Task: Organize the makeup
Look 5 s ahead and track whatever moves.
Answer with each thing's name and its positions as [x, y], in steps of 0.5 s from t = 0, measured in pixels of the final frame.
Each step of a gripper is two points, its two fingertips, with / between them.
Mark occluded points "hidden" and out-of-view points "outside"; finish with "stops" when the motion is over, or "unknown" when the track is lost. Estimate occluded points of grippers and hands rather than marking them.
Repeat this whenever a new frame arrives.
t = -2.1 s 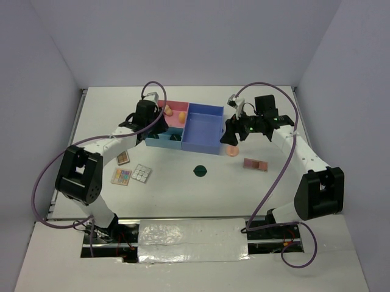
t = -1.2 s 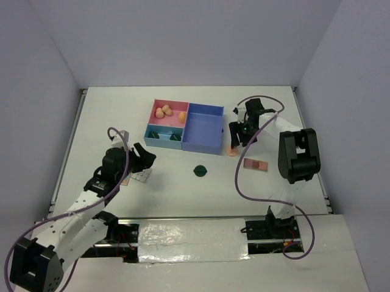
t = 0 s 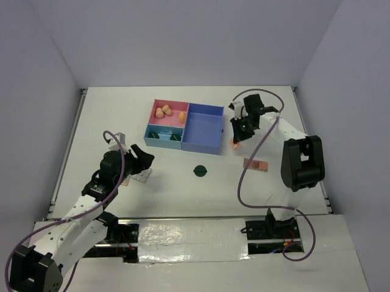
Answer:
peach round puff: [235, 143] [198, 123] [179, 126] [174, 131] [173, 134] hidden hidden [172, 136] [172, 136] [172, 136] hidden
dark green round puff: [200, 171] [200, 171] [200, 171] [200, 171] [200, 171] [200, 171] [200, 171] [200, 171] [200, 171] [200, 168] [193, 152]
robot's left gripper: [142, 159]/[153, 156] [142, 160]/[153, 156] [140, 163]/[151, 159] [141, 164]/[152, 161] [144, 163]/[154, 160] [162, 165]/[164, 165] [188, 161]/[197, 162] [198, 165]/[206, 168] [198, 168]/[206, 171] [202, 170]/[202, 170] [196, 159]/[197, 159]
robot's right gripper: [234, 142]/[234, 142] [201, 121]/[201, 121] [175, 124]/[175, 124] [173, 131]/[175, 127] [172, 132]/[176, 126] [179, 140]/[187, 126] [221, 137]/[228, 128] [230, 133]/[239, 125] [230, 132]/[239, 124] [233, 131]/[242, 123] [233, 131]/[242, 123]

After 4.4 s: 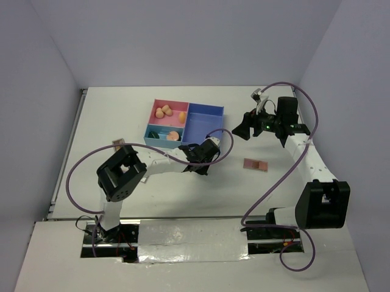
peach round puff: [172, 136] hidden hidden [172, 136] [171, 136] [163, 136] stops
dark green round puff: [201, 170] [194, 154] hidden hidden hidden hidden hidden hidden hidden hidden hidden
robot's left gripper: [202, 170]/[202, 170] [198, 164]/[198, 164] [172, 132]/[172, 132] [167, 133]/[167, 133] [164, 131]/[169, 131] [162, 131]/[170, 130] [157, 131]/[168, 130] [148, 151]/[162, 149] [144, 161]/[158, 158] stops
robot's right gripper: [232, 131]/[241, 124] [233, 131]/[242, 123] [233, 131]/[242, 123] [233, 132]/[242, 124] [233, 132]/[242, 124] [233, 133]/[243, 125] [241, 133]/[256, 124] [243, 148]/[254, 136] [245, 160]/[255, 147] [249, 170]/[257, 156] [251, 168]/[255, 160]

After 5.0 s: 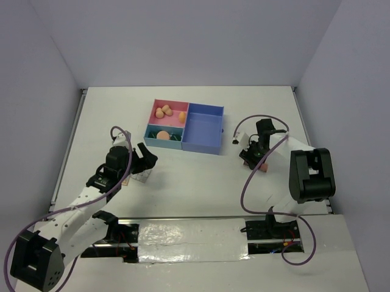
pink blush palette: [255, 165] [252, 155] [232, 131] [210, 122] [202, 129] [203, 136] stops
clear palette with white round pans: [141, 173] [141, 173] [141, 173] [141, 173] [141, 173] [141, 173] [141, 173] [141, 173] [141, 173] [141, 173] [148, 167]
robot's left gripper: [141, 161]/[156, 157] [140, 161]/[155, 156] [139, 160]/[154, 155] [138, 160]/[153, 155] [137, 163]/[151, 158] [135, 172]/[150, 164] [135, 163]/[153, 159] [133, 164]/[151, 166] [136, 167]/[153, 170] [138, 168]/[152, 170] [140, 161]/[155, 162]
robot's right gripper: [251, 168]/[255, 160] [247, 160]/[252, 153] [225, 132]/[230, 125] [204, 122]/[210, 118] [197, 130]/[204, 126] [198, 132]/[210, 124] [212, 130]/[220, 116] [224, 130]/[233, 118] stops

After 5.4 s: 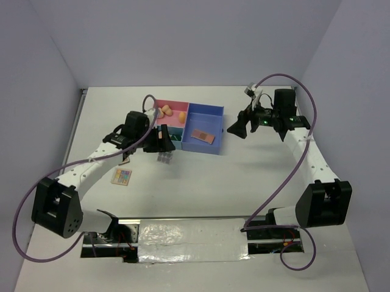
clear palette with white round pans: [165, 155] [196, 129] [202, 125] [199, 131] [200, 135] [200, 139] stops
robot's left gripper: [161, 148]/[174, 148] [192, 124]/[204, 124] [199, 119]/[211, 119] [196, 124]/[209, 124] [195, 126]/[210, 126] [195, 122]/[210, 122] [176, 126]/[181, 126] [125, 155]/[142, 146] [113, 183]/[126, 168] [115, 182]/[127, 167] [114, 179]/[126, 165]
robot's right gripper: [228, 129]/[237, 117] [231, 132]/[241, 120] [234, 131]/[245, 120] [234, 131]/[245, 120] [234, 132]/[245, 121] stops

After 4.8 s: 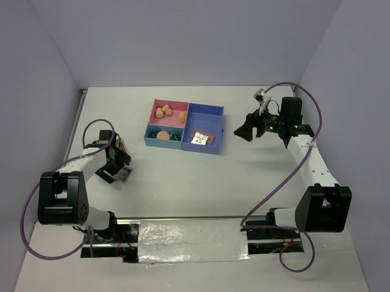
multicolored square eyeshadow palette: [123, 174] [123, 173] [123, 174] [125, 173] [157, 152] [184, 136] [202, 126] [202, 130] [203, 134] [205, 138] [205, 139]
robot's left gripper: [115, 180]/[126, 165] [114, 179]/[126, 166] [114, 179]/[126, 167] [116, 176]/[129, 165] [148, 150]/[163, 145] [184, 127]/[197, 126] [197, 123]/[210, 123] [195, 127]/[209, 127] [195, 127]/[211, 128] [178, 124]/[183, 124] [122, 148]/[139, 140]

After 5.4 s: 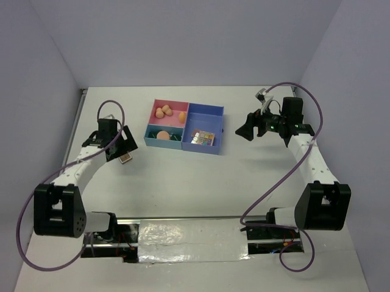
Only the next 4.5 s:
long brown eyeshadow palette: [122, 151] [121, 151] [121, 151] [122, 151] [135, 149] [170, 141] [188, 129] [200, 122] [198, 124] [197, 125]
robot's left gripper: [117, 155]/[135, 147] [115, 154]/[132, 147] [114, 154]/[130, 148] [116, 153]/[127, 149] [126, 147]/[137, 143] [174, 141]/[183, 143] [194, 124]/[203, 126] [196, 122]/[205, 123] [191, 124]/[206, 126] [189, 117]/[205, 119]

